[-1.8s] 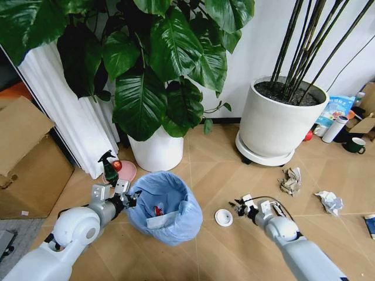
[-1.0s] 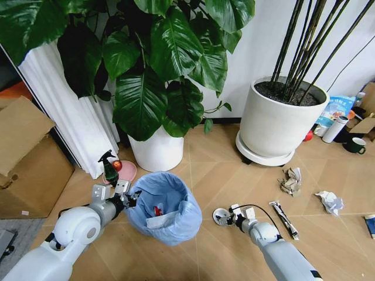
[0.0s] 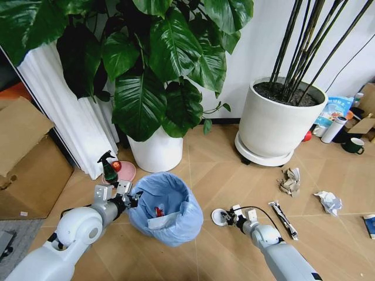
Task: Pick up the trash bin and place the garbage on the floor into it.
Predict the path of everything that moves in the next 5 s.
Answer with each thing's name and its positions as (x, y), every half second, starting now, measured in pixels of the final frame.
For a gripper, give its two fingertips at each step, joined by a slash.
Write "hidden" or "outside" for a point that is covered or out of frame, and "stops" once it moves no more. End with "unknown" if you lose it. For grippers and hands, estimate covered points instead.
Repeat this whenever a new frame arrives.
trash bin with blue liner: (165, 208) (166, 208) (165, 209) (174, 207) (183, 206) (187, 203) (186, 201) (177, 203) (169, 202) (165, 200) (163, 201)
white round cup lid: (220, 217) (220, 217) (227, 200) (210, 188) (193, 175) (183, 176) (182, 192) (174, 202) (166, 202) (163, 201) (160, 201)
long black and white wrapper: (284, 220) (285, 220) (285, 220) hidden hidden hidden hidden hidden hidden (258, 221) (249, 221)
crumpled brown paper: (289, 181) (291, 181) (291, 181) (291, 181) (291, 181) (291, 181) (291, 181) (291, 181) (284, 181) (273, 181) (260, 182)
crumpled white paper: (329, 203) (330, 203) (330, 203) (330, 203) (330, 203) (330, 203) (330, 203) (330, 203) (323, 203) (311, 203) (297, 203)
blue and white wrapper: (371, 226) (372, 226) (372, 226) (372, 226) (372, 226) (372, 226) (372, 226) (372, 226) (365, 226) (354, 226) (340, 227)
robot's left gripper: (142, 193)/(142, 193) (142, 193)/(142, 193) (142, 194)/(142, 194) (143, 195)/(143, 195) (162, 190)/(162, 190) (164, 185)/(164, 185) (164, 184)/(164, 184) (156, 187)/(157, 187) (141, 185)/(141, 185) (139, 184)/(139, 184) (138, 187)/(138, 187)
robot's right gripper: (225, 215)/(222, 216) (224, 215)/(224, 215) (230, 197)/(230, 197) (233, 164)/(233, 164) (199, 151)/(199, 151) (186, 172)/(185, 174) (189, 171)/(180, 181) (229, 153)/(212, 164) (252, 164)/(233, 171) (259, 164)/(240, 171) (261, 169)/(242, 175)

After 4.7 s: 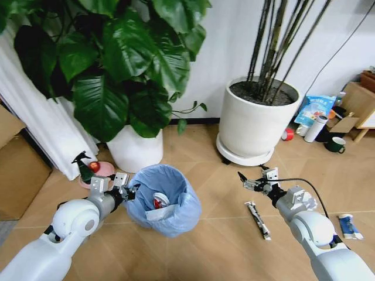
trash bin with blue liner: (163, 200) (163, 202) (162, 204) (162, 205) (166, 204) (166, 205) (167, 205) (166, 207) (172, 207) (179, 205) (182, 203)
white round cup lid: (161, 200) (160, 202) (159, 203) (159, 204) (162, 204) (163, 204) (164, 204) (163, 204) (170, 205) (177, 203) (180, 202)
long black and white wrapper: (258, 221) (243, 221) (227, 221) (227, 221) (227, 221) (227, 221) (229, 220) (234, 185) (218, 143) (187, 155) (168, 175)
crumpled brown paper: (268, 181) (255, 182) (242, 182) stops
crumpled white paper: (306, 203) (292, 203) (277, 203) (277, 203) (277, 203) (277, 203) (277, 203) (277, 203) (277, 203) hidden hidden
blue and white wrapper: (350, 227) (334, 227) (319, 227) (319, 227) (319, 227) (319, 227) (319, 227) (319, 227) hidden hidden (319, 227)
robot's left gripper: (139, 186)/(139, 186) (137, 188)/(138, 188) (137, 189)/(137, 189) (137, 190)/(137, 190) (140, 189)/(141, 189) (141, 189)/(141, 189) (142, 189)/(142, 189) (142, 189)/(142, 189) (148, 189)/(148, 189) (157, 189)/(158, 189) (160, 185)/(160, 185)
robot's right gripper: (259, 166)/(240, 173) (261, 172)/(243, 180) (254, 198)/(237, 207) (247, 220)/(232, 227) (238, 223)/(224, 229) (232, 225)/(226, 227) (231, 224)/(231, 224) (236, 191)/(236, 191) (223, 151)/(223, 151) (187, 162)/(187, 162) (178, 177)/(176, 179)

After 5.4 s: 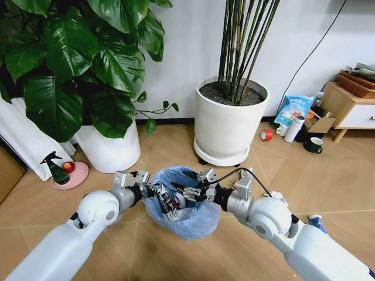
trash bin with blue liner: (182, 203) (173, 200) (167, 199) (165, 201) (166, 204) (166, 205) (166, 207) (166, 205) (163, 203) (161, 200) (159, 199)
white round cup lid: (179, 201) (171, 199) (166, 198) (164, 200) (165, 202) (166, 203) (166, 205) (166, 204) (163, 202) (161, 199) (159, 199)
long black and white wrapper: (166, 201) (157, 201) (151, 201) (149, 202) (149, 205) (149, 206) (149, 207) (149, 206) (147, 203) (144, 201) (143, 200)
crumpled brown paper: (242, 182) (242, 182) (242, 182) (239, 182) (227, 183) (212, 183) (207, 185) (209, 192) (209, 194) stops
crumpled white paper: (277, 203) hidden hidden (272, 204) (260, 204) (243, 204) (238, 207) (241, 217) (242, 220) (243, 222) (243, 224)
blue and white wrapper: (319, 227) (319, 227) hidden hidden hidden (281, 229) (276, 233) (281, 244) hidden hidden (286, 253)
robot's left gripper: (159, 185)/(159, 185) (153, 186)/(153, 186) (142, 184)/(142, 184) (142, 185)/(142, 186) (141, 188)/(142, 188) (143, 189)/(143, 189) (142, 190)/(142, 190) (143, 190)/(143, 190) (140, 188)/(140, 188) (136, 184)/(136, 184) (136, 185)/(136, 185)
robot's right gripper: (183, 174)/(174, 183) (213, 154)/(195, 165) (239, 157)/(220, 164) (247, 160)/(228, 166) (246, 162)/(226, 168) (246, 164)/(227, 170) (245, 166)/(226, 171) (243, 168)/(225, 173) (244, 175)/(226, 181) (240, 189)/(225, 196) (219, 199)/(205, 203)

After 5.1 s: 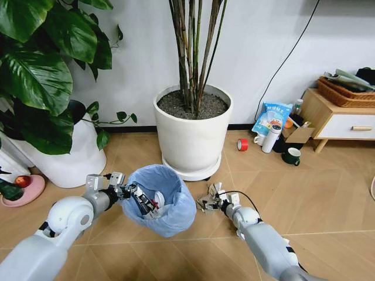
trash bin with blue liner: (159, 200) (158, 201) (159, 201) (160, 203) (161, 204) (159, 201) (168, 200) (181, 194) (180, 194) (179, 193) (171, 194)
white round cup lid: (159, 199) (158, 200) (159, 200) (159, 201) (160, 203) (160, 200) (169, 200) (182, 196) hidden hidden hidden
long black and white wrapper: (142, 200) (142, 201) (143, 201) (144, 203) (144, 204) (143, 201) (152, 200) (166, 194) (165, 193) (162, 192) (155, 194)
crumpled brown paper: (210, 197) (209, 196) (207, 195) (212, 196) (227, 183) (236, 147) (213, 132) (178, 162) (176, 170) (176, 193) (171, 194)
robot's left gripper: (135, 185)/(136, 185) (135, 186)/(135, 186) (136, 186)/(136, 186) (136, 187)/(136, 187) (137, 188)/(137, 188) (136, 186)/(136, 186) (146, 184)/(146, 184) (158, 178)/(158, 178) (157, 177)/(157, 177) (156, 177)/(156, 177) (149, 179)/(149, 179)
robot's right gripper: (218, 197)/(204, 201) (216, 195)/(202, 198) (211, 196)/(204, 198) (211, 199)/(211, 199) (228, 184)/(228, 184) (234, 151)/(234, 151) (209, 138)/(209, 138) (180, 164)/(180, 164) (183, 165)/(176, 174) (188, 162)/(174, 180) (209, 147)/(192, 162)

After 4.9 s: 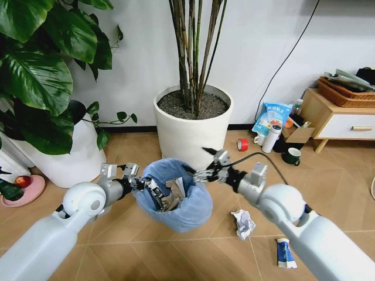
trash bin with blue liner: (173, 194) (163, 191) (162, 194) (164, 196) (166, 199) (167, 200) (168, 201) (175, 202) (182, 203) (183, 200) (184, 199)
long black and white wrapper: (157, 194) (145, 191) (144, 193) (146, 195) (148, 197) (149, 198) (150, 199) (158, 200) (165, 200) (166, 197) (166, 196)
crumpled brown paper: (173, 194) (163, 192) (162, 194) (164, 196) (166, 199) (167, 200) (167, 201) (175, 202) (182, 203) (183, 200) (183, 199)
crumpled white paper: (243, 224) (243, 224) (243, 224) (240, 223) (237, 223) (243, 209) (251, 192) (229, 168) (201, 151) (185, 171) (183, 169)
robot's left gripper: (151, 179)/(151, 179) (140, 176)/(140, 176) (139, 178)/(140, 178) (143, 181)/(143, 181) (143, 181)/(143, 181) (144, 182)/(144, 182) (145, 183)/(145, 183) (152, 186)/(152, 186) (161, 186)/(161, 186) (161, 182)/(161, 182) (161, 181)/(161, 181)
robot's right gripper: (199, 151)/(183, 167) (250, 157)/(233, 168) (267, 207)/(251, 216) (254, 217)/(238, 223) (244, 219)/(231, 223) (235, 218)/(231, 219) (244, 200)/(244, 200) (240, 145)/(240, 145) (193, 142)/(193, 142) (180, 165)/(176, 168) (185, 164)/(173, 176)

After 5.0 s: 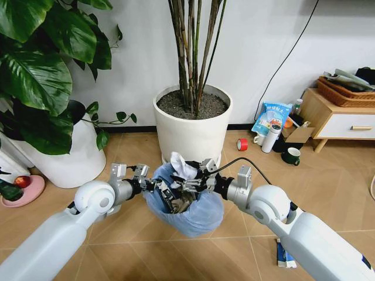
trash bin with blue liner: (184, 199) (182, 197) (171, 196) (166, 196) (167, 197) (169, 197) (170, 197) (171, 198) (173, 199) (176, 199) (177, 198)
long black and white wrapper: (166, 196) (164, 196) (154, 196) (149, 195) (150, 196) (152, 196) (153, 196) (154, 197) (156, 198) (159, 198) (160, 197)
crumpled brown paper: (183, 199) (180, 198) (170, 197) (165, 197) (166, 198) (168, 198) (169, 198) (170, 198) (172, 200) (175, 200) (176, 199)
crumpled white paper: (183, 169) (184, 183) (176, 186) (171, 185) (172, 186) (174, 187) (175, 187) (177, 187) (178, 188) (181, 188) (181, 187)
blue and white wrapper: (286, 253) (286, 253) (286, 253) (286, 253) (286, 253) (284, 252) (281, 251) (274, 224) (253, 167) (197, 147) (172, 167)
robot's left gripper: (161, 181)/(161, 181) (160, 181)/(160, 181) (149, 180)/(149, 180) (144, 179)/(144, 179) (146, 180)/(146, 180) (148, 180)/(148, 180) (149, 180)/(149, 180) (149, 180)/(149, 180) (151, 181)/(151, 181) (154, 182)/(155, 182) (155, 181)/(155, 181)
robot's right gripper: (185, 164)/(173, 176) (195, 154)/(179, 169) (256, 160)/(237, 168) (289, 210)/(271, 216) (296, 245)/(277, 248) (283, 248)/(269, 248) (277, 248)/(273, 248) (277, 224)/(277, 224) (253, 158)/(253, 158) (188, 137)/(188, 137) (169, 165)/(167, 167)

